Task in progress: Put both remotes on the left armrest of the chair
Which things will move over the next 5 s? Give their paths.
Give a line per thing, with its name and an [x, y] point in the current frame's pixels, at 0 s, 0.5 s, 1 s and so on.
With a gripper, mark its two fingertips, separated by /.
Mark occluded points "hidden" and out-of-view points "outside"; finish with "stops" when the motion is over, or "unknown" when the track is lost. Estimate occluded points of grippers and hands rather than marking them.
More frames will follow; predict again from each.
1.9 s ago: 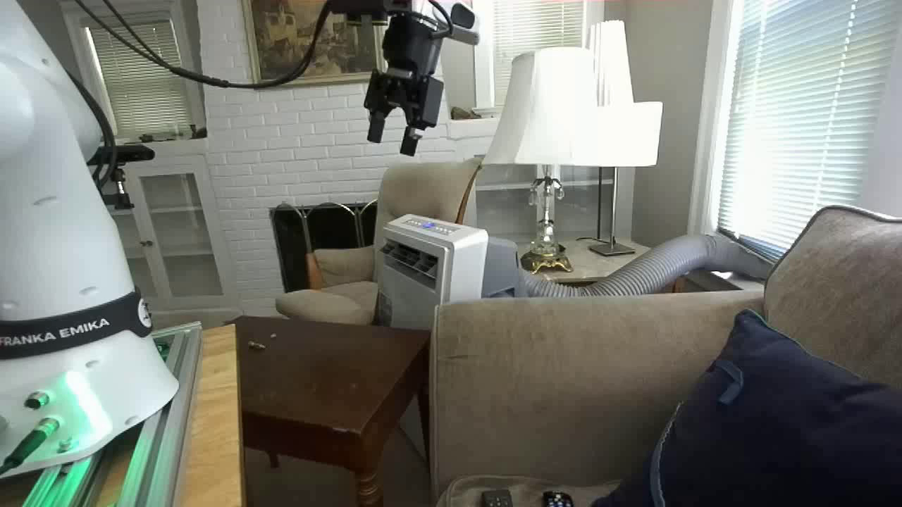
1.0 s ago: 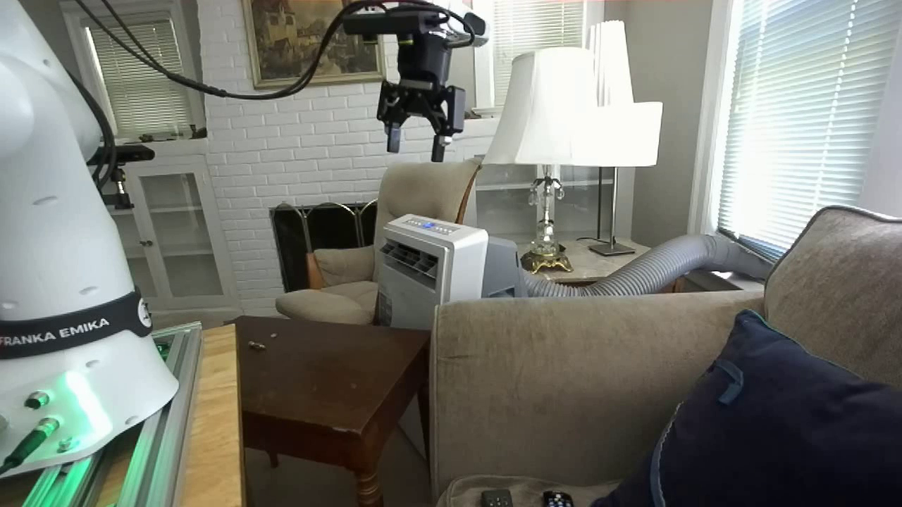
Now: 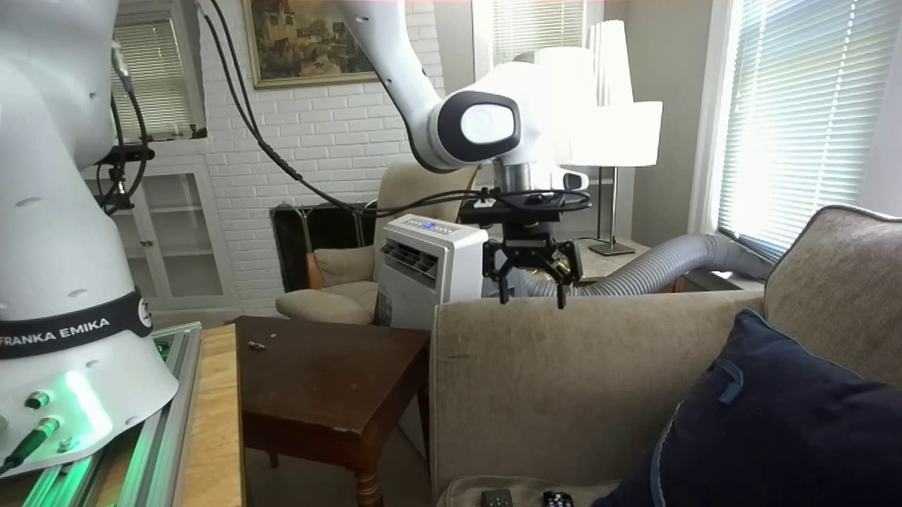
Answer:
gripper: [561, 306]/[508, 303] [560, 306]/[506, 306] [575, 358]/[518, 361] [604, 405]/[541, 407] [605, 408]/[544, 414] [608, 429]/[544, 432] [602, 496]/[534, 494] outside outside outside outside

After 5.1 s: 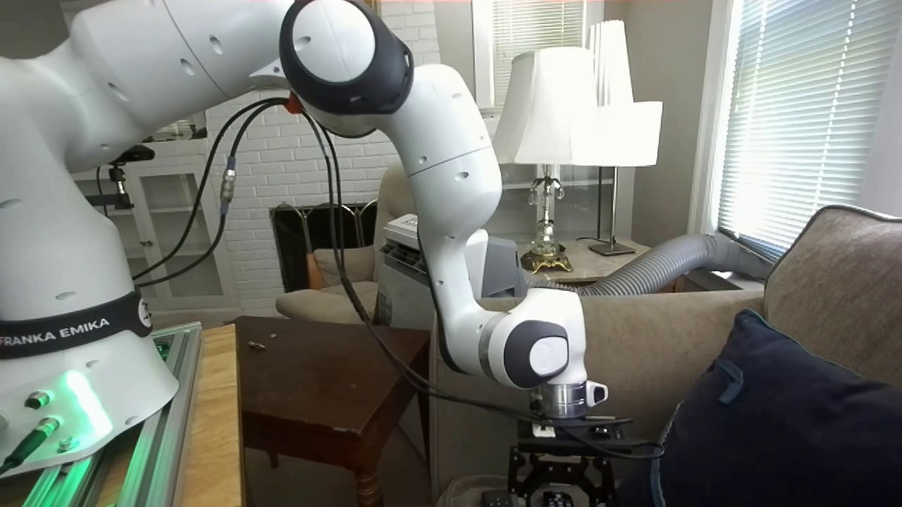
black remote with blue and white buttons: [558, 500] [558, 500] [558, 500] [558, 500] [563, 502] [578, 490] [567, 454] [523, 393] [483, 333] [472, 303] [472, 296]
gripper: outside outside outside outside outside outside [577, 436]/[546, 442] [520, 370]/[492, 378] [491, 317]/[466, 324] [481, 288]/[458, 294] [482, 288]/[458, 294]

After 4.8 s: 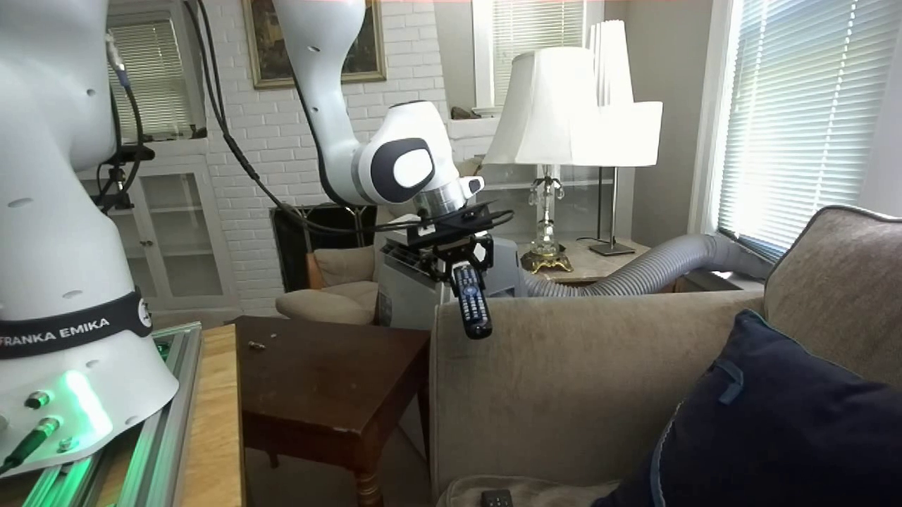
black remote with blue and white buttons: [471, 300] [474, 290] [477, 287] [480, 301] [481, 310] [485, 312] [493, 356] [495, 421] hidden hidden hidden
gripper: [482, 288]/[459, 294] [484, 279]/[461, 286] [488, 274]/[466, 280] [492, 292]/[470, 298] [493, 300]/[472, 305] [506, 291]/[469, 299] [526, 319]/[485, 321] [532, 346]/[487, 343] [529, 361]/[483, 359] [535, 388]/[487, 385] [567, 440]/[515, 433]

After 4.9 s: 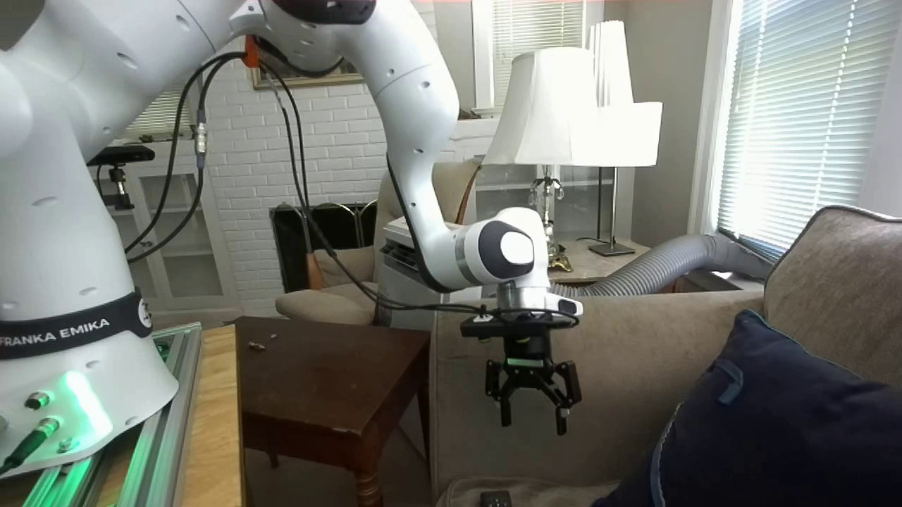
dark gray rectangular remote: [496, 499] [496, 499] [496, 499] [496, 499] [496, 499] [496, 499] [496, 499] [501, 497] [497, 440] [492, 378] [488, 317]
gripper: [561, 431]/[510, 424] [596, 495]/[538, 490] [569, 470]/[516, 472] [544, 503]/[490, 505] [537, 506]/outside outside outside outside [530, 468]/[501, 471] [515, 382]/[488, 388] [489, 296]/[466, 305]

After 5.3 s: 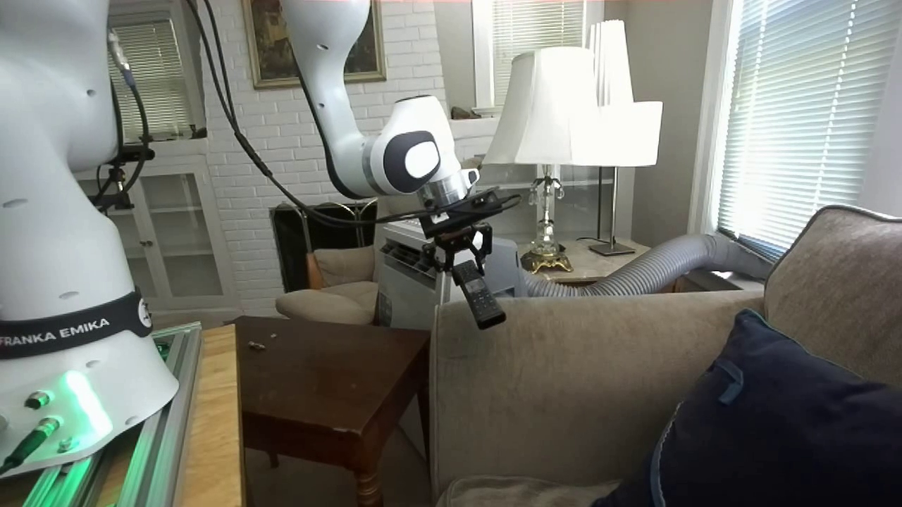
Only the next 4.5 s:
gripper: [481, 275]/[459, 283] [481, 276]/[459, 284] [484, 266]/[463, 273] [491, 278]/[470, 283] [492, 294]/[471, 297] [503, 285]/[471, 290] [522, 280]/[482, 287] [524, 290]/[477, 299] [514, 296]/[464, 306] unknown

